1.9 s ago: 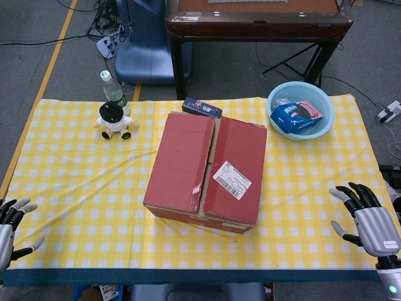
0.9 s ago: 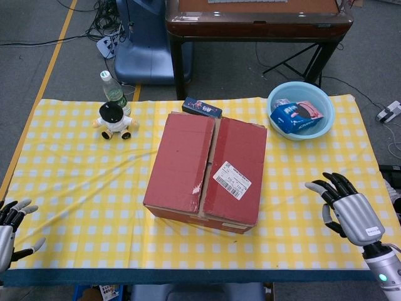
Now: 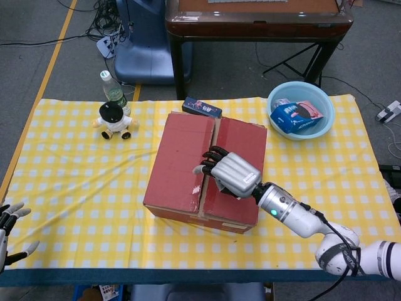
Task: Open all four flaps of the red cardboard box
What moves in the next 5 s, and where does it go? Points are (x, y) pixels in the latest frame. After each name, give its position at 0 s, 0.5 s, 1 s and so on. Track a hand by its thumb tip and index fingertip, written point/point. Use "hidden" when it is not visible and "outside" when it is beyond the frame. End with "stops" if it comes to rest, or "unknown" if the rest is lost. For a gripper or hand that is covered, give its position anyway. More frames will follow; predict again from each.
left robot hand: (39, 241)/(31, 210) (37, 242)/(30, 211) (38, 242)/(30, 211) (37, 240)/(29, 210) (37, 239)/(29, 208) (37, 238)/(29, 207) (39, 236)/(31, 205) (42, 234)/(35, 203) (50, 231)/(45, 199) (87, 221)/(92, 189) (147, 226)/(161, 202)
right robot hand: (217, 179)/(194, 172) (209, 184)/(192, 180) (212, 181)/(198, 181) (218, 177)/(202, 176) (227, 173)/(211, 169) (243, 171)/(225, 166) (269, 169)/(249, 162) (297, 167)/(275, 159) (316, 172)/(294, 165) (319, 173)/(303, 165) (323, 171)/(307, 163)

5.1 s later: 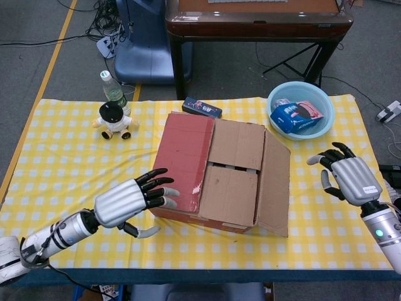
left robot hand: (160, 228)/(176, 206) (201, 226)/(217, 210) (210, 217)/(222, 202) (208, 212)/(216, 196) (203, 205)/(209, 191) (193, 196)/(199, 181) (180, 185)/(185, 169) (169, 176)/(173, 160) (159, 170)/(163, 154) (148, 165)/(152, 148) (139, 159)/(142, 144)

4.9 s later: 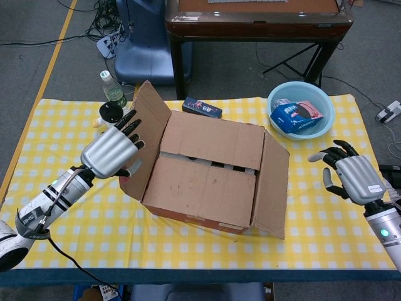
left robot hand: (140, 161)/(144, 145) (131, 155)/(132, 139) (124, 152)/(122, 139) (96, 150)/(95, 139) (66, 171)/(64, 161) (51, 189)/(50, 178) (48, 195)/(47, 184) (47, 197)/(46, 186) (44, 198)/(43, 186) (41, 199)/(40, 187) (39, 200)/(38, 188)
right robot hand: (326, 168)/(308, 159) (326, 167)/(309, 158) (320, 168)/(304, 159) (303, 174)/(289, 155) (285, 175)/(270, 148) (264, 177)/(249, 144) (246, 170)/(232, 138) (245, 166)/(232, 130) (254, 150)/(240, 105) (262, 123)/(255, 79) (268, 108)/(267, 70)

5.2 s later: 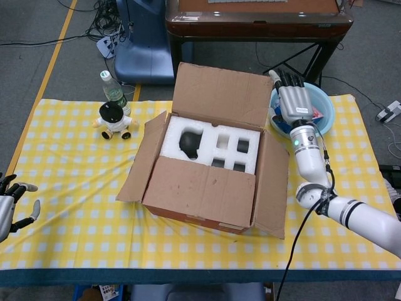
left robot hand: (38, 200)/(37, 189) (42, 201)/(42, 190) (40, 203)/(40, 193) (38, 205)/(38, 195) (40, 205)/(40, 196) (43, 205)/(42, 196) (50, 203)/(50, 194) (51, 204)/(50, 194) (51, 204)/(50, 194) (49, 204)/(48, 195) (48, 204)/(47, 194)
right robot hand: (271, 108)/(270, 71) (268, 139)/(254, 116) (260, 161)/(244, 149) (251, 174)/(236, 168) (251, 175)/(237, 170) (253, 175)/(238, 172) (265, 175)/(242, 172) (271, 183)/(244, 183) (266, 205)/(239, 211) (261, 218)/(234, 229) (261, 216)/(235, 222)

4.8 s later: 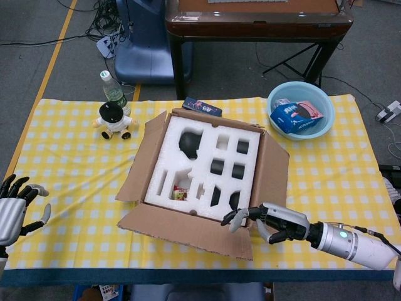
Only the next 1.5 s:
left robot hand: (49, 204)/(48, 194) (46, 204)/(45, 194) (39, 204)/(38, 190) (36, 211)/(35, 197)
right robot hand: (258, 220)/(231, 231) (264, 209)/(241, 209) (296, 196)/(278, 182) (319, 202)/(304, 184)

